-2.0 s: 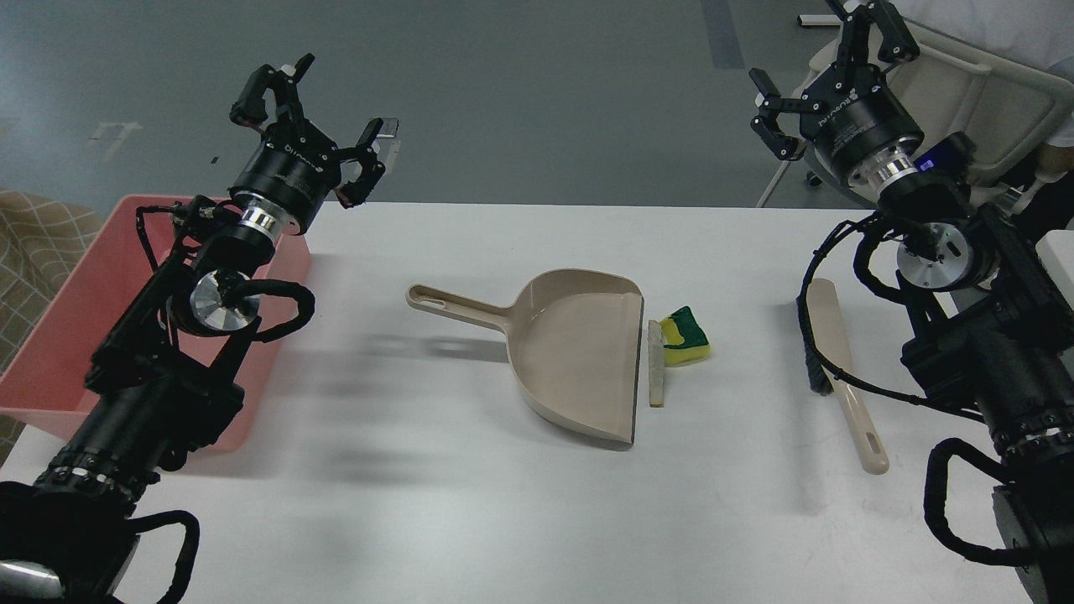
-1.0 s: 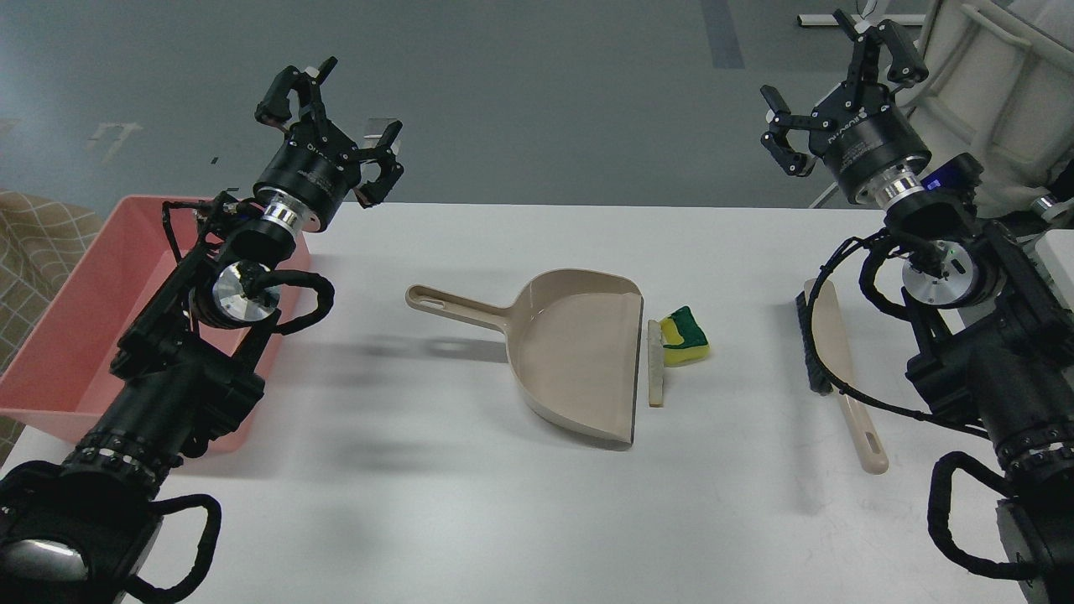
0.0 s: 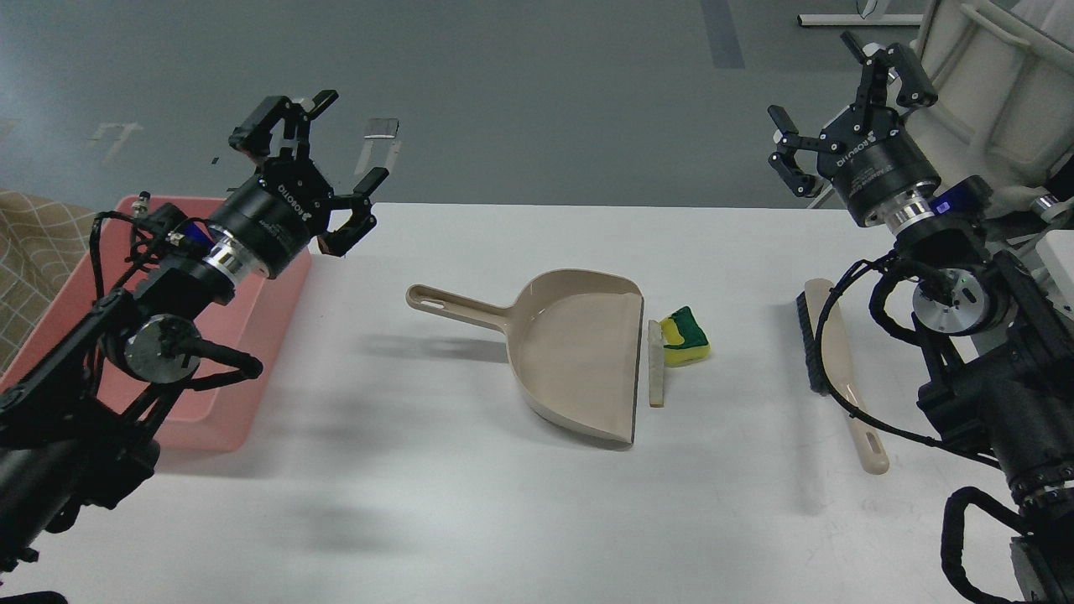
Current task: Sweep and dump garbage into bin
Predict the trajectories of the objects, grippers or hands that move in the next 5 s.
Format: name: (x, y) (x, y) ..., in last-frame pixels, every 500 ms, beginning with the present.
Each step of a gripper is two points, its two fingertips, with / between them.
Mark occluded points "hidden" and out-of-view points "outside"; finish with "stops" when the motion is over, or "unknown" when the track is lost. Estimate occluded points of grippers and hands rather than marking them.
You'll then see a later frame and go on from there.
beige dustpan: (561, 349) (561, 349) (561, 349) (561, 349) (561, 349) (561, 348) (562, 346) (571, 336) (592, 329) (596, 344) (579, 337)
triangular bread slice: (656, 362) (656, 362) (656, 362) (656, 362) (656, 362) (656, 362) (656, 362) (657, 363) (666, 364) (679, 362) (667, 358)
robot's left gripper: (337, 92)/(386, 162) (320, 214)/(343, 275) (398, 290)/(388, 335) (448, 294)/(432, 338) (456, 278)/(445, 313) (458, 278)/(451, 304) (459, 282)/(453, 304) (460, 286)/(460, 286) (480, 275)/(480, 275) (487, 288)/(487, 288) (473, 279)/(473, 279)
robot's right gripper: (849, 32)/(777, 100) (877, 46)/(802, 112) (922, 66)/(842, 128) (935, 70)/(855, 133) (934, 77)/(854, 139) (932, 78)/(852, 140) (931, 79)/(851, 141) (931, 80)/(852, 142) (979, 68)/(904, 137) (997, 116)/(992, 185) (927, 277)/(975, 320)

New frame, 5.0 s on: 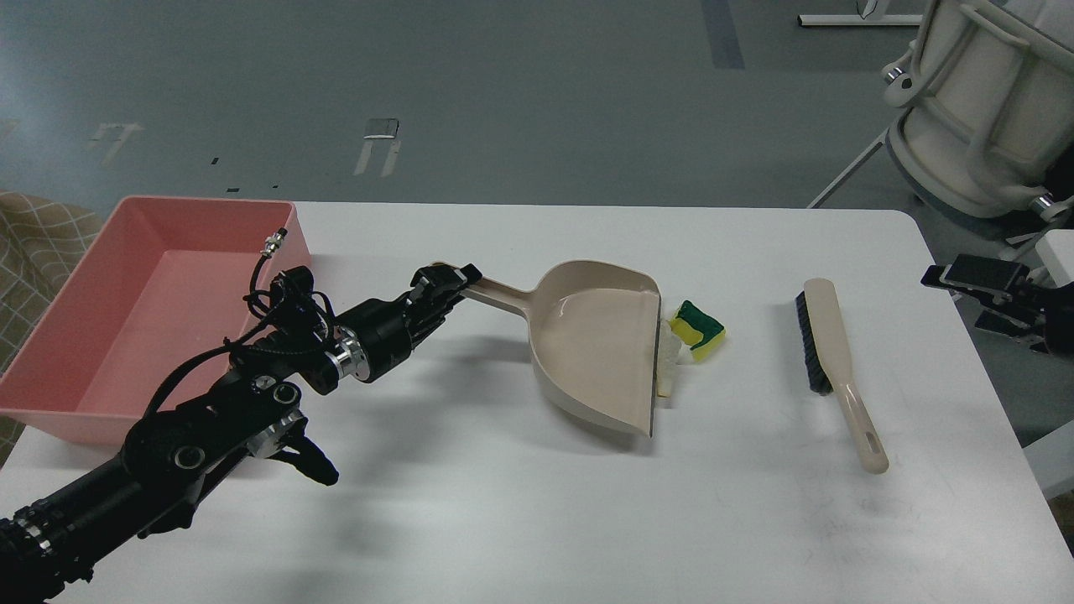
beige hand brush: (837, 364) (837, 364) (837, 364) (837, 364) (840, 364) (816, 362) (739, 355) (661, 348) (655, 312) (738, 313) (779, 340)
yellow and green sponge: (696, 329) (696, 328) (696, 328) (696, 327) (696, 327) (686, 327) (654, 328) (622, 329) (587, 317) (642, 339) (670, 350)
triangular bread slice: (666, 357) (661, 358) (661, 358) (661, 359) (661, 359) (656, 360) (641, 363) (625, 367) (568, 353) stops
robot's right gripper: (928, 277)/(976, 320) (921, 326)/(968, 351) (870, 391)/(911, 409) (831, 402)/(870, 417) (839, 410)/(847, 413) (846, 407)/(846, 407) (792, 398)/(792, 398) (666, 398)/(666, 398) (640, 319)/(640, 319) (771, 306)/(771, 306) (786, 386)/(786, 386)

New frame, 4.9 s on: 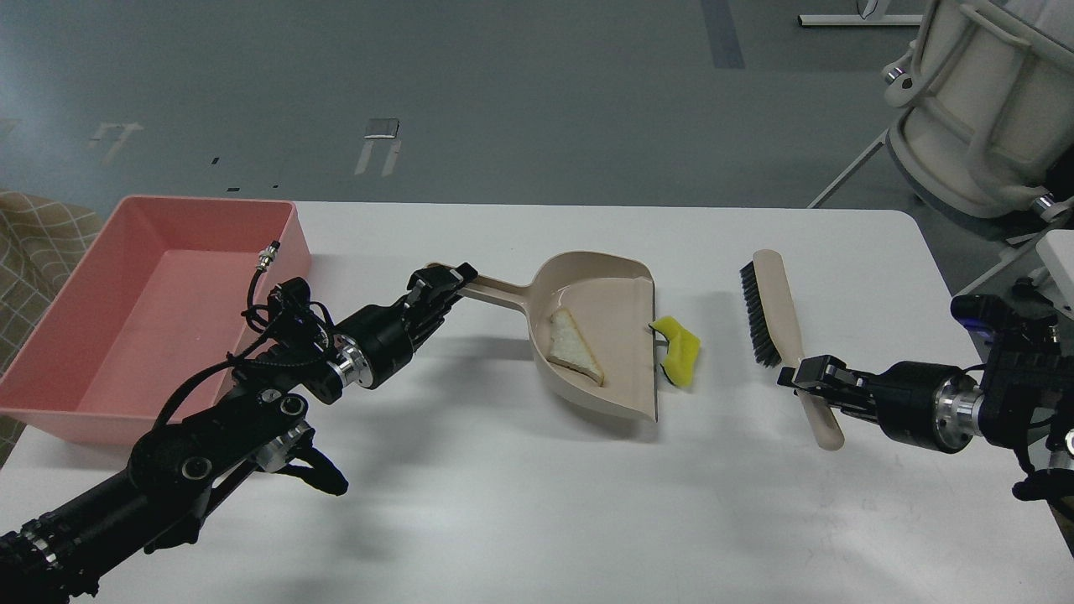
beige dustpan: (576, 327) (572, 330) (568, 332) (582, 319) (589, 291) (584, 271) (575, 267) (573, 263) (569, 259) (547, 236) (495, 206)
beige hand brush: (785, 341) (723, 335) (660, 330) (707, 322) (787, 330) (874, 364) (906, 385) (890, 391) stops
yellow and green sponge: (675, 351) (634, 340) (593, 330) (614, 311) (633, 279) (626, 256) (617, 252) (612, 246) (610, 244) (585, 221) (529, 194)
triangular bread slice: (574, 347) (565, 349) (555, 350) (569, 340) (579, 316) (575, 296) (567, 293) (563, 288) (560, 284) (539, 263) (489, 236)
robot's left gripper: (468, 278)/(468, 278) (462, 288)/(462, 288) (460, 285)/(460, 285) (463, 274)/(463, 274) (471, 251)/(471, 251) (462, 236)/(462, 236) (455, 232)/(455, 232) (453, 225)/(453, 225) (448, 220)/(448, 220) (426, 206)/(426, 206) (361, 176)/(361, 176)
robot's right gripper: (787, 383)/(787, 383) (730, 417)/(730, 417) (634, 388)/(634, 388) (725, 346)/(725, 346) (790, 374)/(790, 374) (888, 407)/(888, 407) (909, 429)/(923, 435) (898, 419)/(934, 436) (936, 297)/(994, 332) (931, 107)/(916, 178) (835, 56)/(777, 123)

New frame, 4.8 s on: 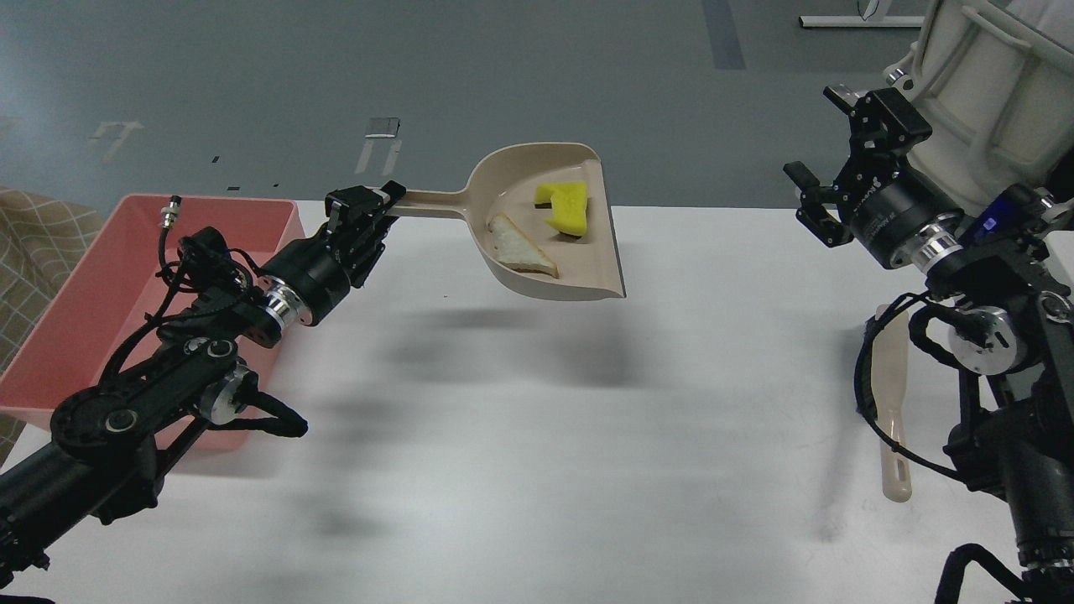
beige dustpan: (527, 220) (442, 184) (356, 148) (240, 169) (131, 226) (85, 250) (89, 239) (136, 193) (184, 146) (184, 109) (250, 81)
yellow and green sponge: (564, 206) (472, 174) (380, 142) (249, 164) (127, 221) (106, 248) (157, 265) (202, 277) (246, 290) stops
triangular bread slice: (519, 248) (439, 215) (359, 181) (245, 204) (137, 262) (106, 287) (140, 300) (187, 308) (233, 316) stops
robot's left gripper: (392, 193)/(392, 193) (331, 141)/(331, 141) (217, 151)/(217, 151) (43, 211)/(43, 211) outside outside outside outside outside outside (27, 34)/(27, 34)
robot's right gripper: (829, 77)/(784, 149) (857, 82)/(797, 141) (875, 107)/(818, 165) (883, 104)/(825, 163) (888, 92)/(828, 151) (894, 88)/(832, 148) (895, 109)/(834, 167) (896, 138)/(837, 194) (961, 93)/(888, 151) (969, 11)/(889, 78) (967, 20)/(888, 86)

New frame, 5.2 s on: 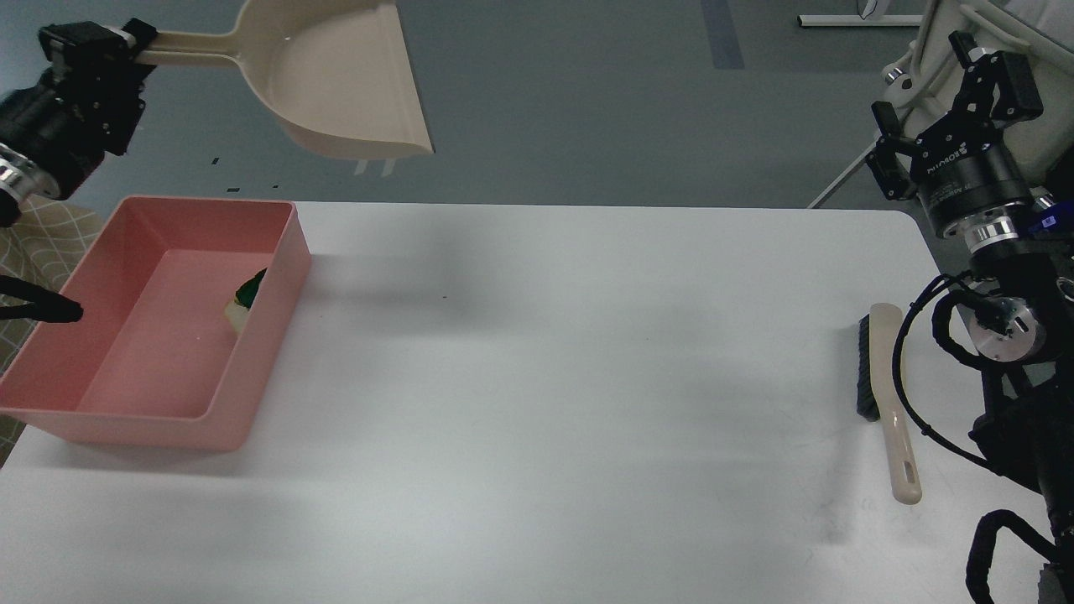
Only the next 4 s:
beige dustpan: (314, 72) (453, 179) (584, 286) (576, 318) (567, 332) (555, 329) stops
robot's left gripper: (144, 37)/(144, 37) (374, 129)/(374, 129) (471, 237)/(471, 237) (500, 270)/(500, 270) (463, 271)/(450, 302) (450, 267)/(433, 305) (381, 252)/(358, 293) (277, 57)/(296, 129) (190, 59)/(257, 120)
robot's right gripper: (964, 31)/(886, 95) (963, 49)/(888, 112) (959, 72)/(886, 133) (961, 84)/(890, 144) (965, 92)/(894, 151) (973, 91)/(901, 150) (973, 96)/(902, 155) (1005, 33)/(922, 97) outside/(891, 33)

